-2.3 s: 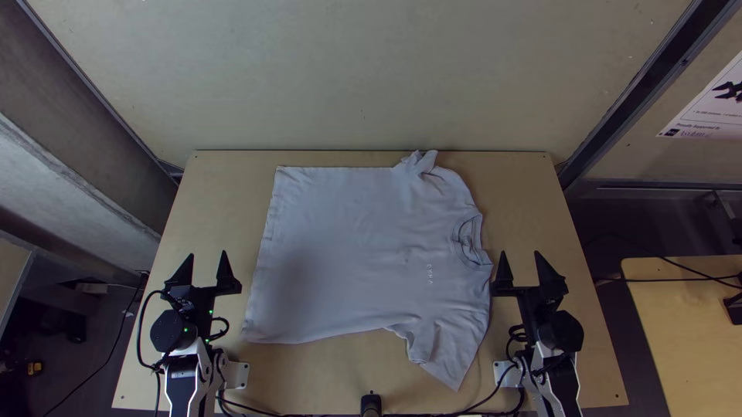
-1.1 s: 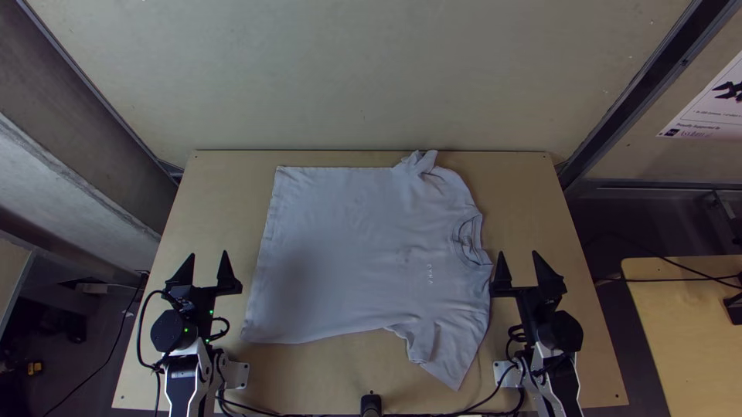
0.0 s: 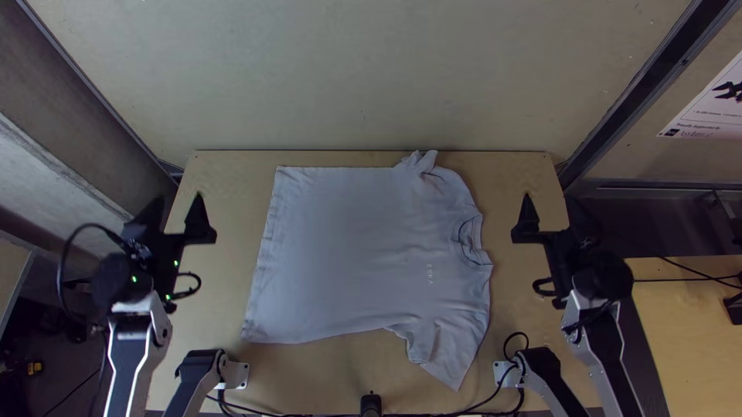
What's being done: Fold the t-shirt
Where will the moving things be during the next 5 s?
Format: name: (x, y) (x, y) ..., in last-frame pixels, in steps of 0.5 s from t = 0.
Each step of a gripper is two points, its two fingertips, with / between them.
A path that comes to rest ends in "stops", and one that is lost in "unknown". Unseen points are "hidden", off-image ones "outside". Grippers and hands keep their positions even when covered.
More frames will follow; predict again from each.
robot's left gripper: (166, 191)/(209, 189) (171, 133)/(212, 130) (200, 128)/(236, 125) (231, 130)/(263, 126) (254, 156)/(281, 153) (261, 168)/(288, 167) (262, 169)/(289, 170) (259, 169)/(286, 169) (254, 170)/(281, 169) stops
robot's right gripper: (522, 189)/(565, 189) (517, 127)/(561, 127) (503, 106)/(543, 107) (484, 122)/(518, 123) (473, 136)/(503, 140) (472, 130)/(502, 136) (471, 136)/(500, 142) (452, 154)/(479, 158) (436, 163)/(462, 165) (427, 169)/(453, 170) (426, 167)/(452, 168)

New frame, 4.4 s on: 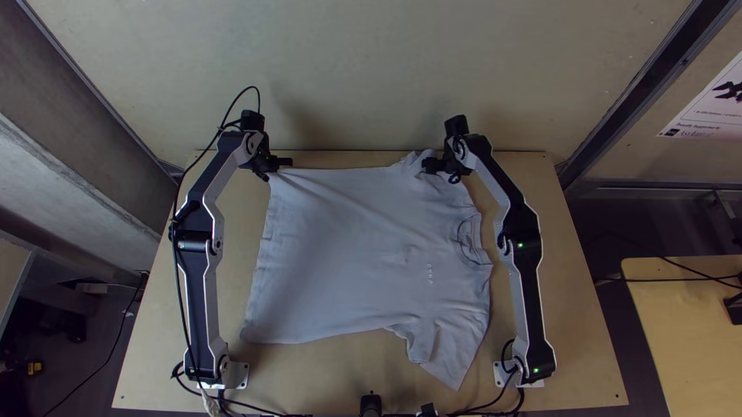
light gray t-shirt: (376, 257) (376, 256) (376, 256) (376, 255) (376, 257) (375, 263) (375, 272) (376, 279) stops
robot's left gripper: (253, 168)/(281, 168) (252, 168)/(280, 168) (253, 165)/(281, 166) (252, 164)/(280, 164) (268, 167)/(268, 167) (258, 183)/(258, 183) (247, 197)/(247, 197) (244, 221)/(244, 221) (250, 233)/(250, 233) (241, 235)/(270, 234) (224, 215)/(254, 212)
robot's right gripper: (428, 170)/(454, 171) (426, 167)/(452, 168) (430, 166)/(456, 167) (449, 158)/(476, 160) (453, 166)/(480, 168) (458, 179)/(486, 180) (464, 193)/(494, 194) (464, 220)/(495, 220) (462, 239)/(492, 239) (468, 239)/(498, 240) (486, 224)/(519, 229)

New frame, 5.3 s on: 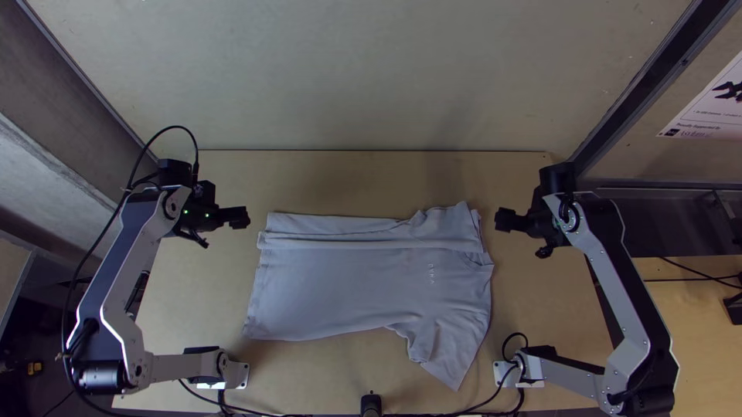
light gray t-shirt: (376, 280) (376, 280) (376, 280) (376, 280) (376, 280) (376, 280) (377, 279) (377, 278) (377, 276) (376, 267) (376, 255)
robot's left gripper: (217, 224)/(248, 222) (214, 274)/(248, 277) (218, 317)/(249, 328) (224, 321)/(252, 336) (235, 325)/(261, 343) (237, 316)/(264, 332) (234, 314)/(262, 330) (234, 314)/(262, 329) (234, 313)/(257, 324) (227, 294)/(253, 303) (247, 272)/(247, 272)
robot's right gripper: (498, 224)/(534, 231) (494, 262)/(532, 270) (479, 289)/(516, 296) (475, 303)/(511, 308) (472, 318)/(508, 323) (464, 337)/(499, 341) (459, 355)/(495, 354) (452, 354)/(486, 351) (452, 346)/(486, 342) (461, 317)/(495, 317) (466, 280)/(500, 282)

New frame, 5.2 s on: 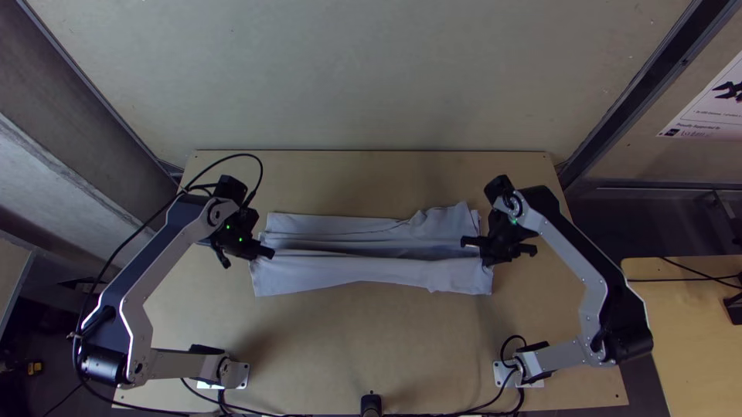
light gray t-shirt: (376, 250) (376, 246) (376, 243) (376, 243) (376, 243) (376, 243) (377, 243) (381, 243) (371, 243) (316, 240) (283, 238)
robot's left gripper: (251, 257)/(251, 257) (257, 235)/(257, 235) (249, 220)/(277, 229) (255, 213)/(282, 214) (245, 225)/(266, 218) (245, 237)/(261, 228) (261, 238)/(276, 232) (303, 239)/(323, 237) (291, 238)/(316, 237) (226, 231)/(255, 229) (160, 229)/(194, 231)
robot's right gripper: (467, 263)/(501, 267) (461, 243)/(493, 247) (455, 221)/(485, 225) (464, 204)/(494, 209) (492, 171)/(525, 178) (504, 165)/(540, 173) (503, 178)/(538, 186) (500, 189)/(534, 196) (497, 201)/(531, 208) (487, 207)/(520, 214) (485, 208)/(519, 216)

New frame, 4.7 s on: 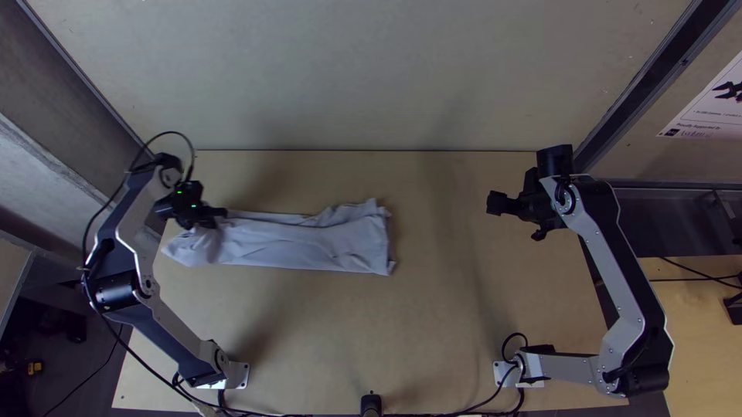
light gray t-shirt: (285, 239) (282, 238) (284, 237) (303, 238) (310, 239) stops
robot's left gripper: (193, 228)/(224, 227) (161, 220)/(197, 226) (209, 198)/(244, 212) (269, 204)/(298, 220) (323, 219)/(353, 228) (341, 217)/(370, 210) (350, 221)/(379, 213) (331, 205)/(363, 201) (225, 155)/(263, 151) (125, 166)/(171, 157) (116, 227)/(168, 221)
robot's right gripper: (486, 207)/(519, 214) (486, 208)/(520, 216) (501, 209)/(534, 219) (504, 216)/(537, 226) (502, 224)/(535, 234) (494, 236)/(526, 244) (493, 232)/(526, 240) (501, 203)/(535, 209) (535, 143)/(578, 144) (597, 133)/(654, 136) (602, 216)/(661, 215)

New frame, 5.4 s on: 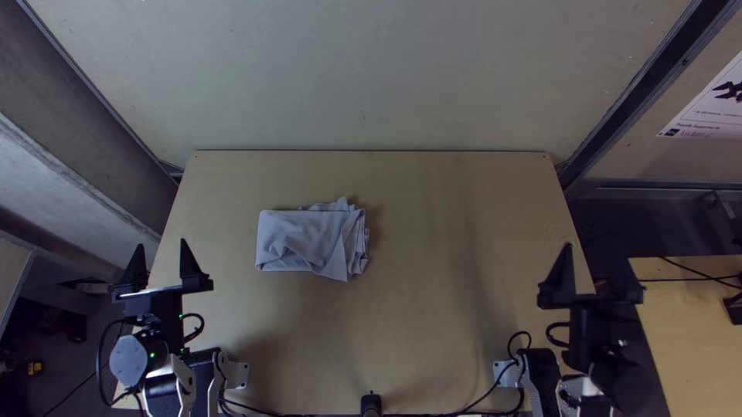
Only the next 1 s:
robot's left gripper: (143, 238)/(190, 233) (180, 242)/(221, 242) (187, 254)/(226, 254)
robot's right gripper: (565, 239)/(615, 237) (511, 246)/(547, 247) (507, 251)/(541, 252)

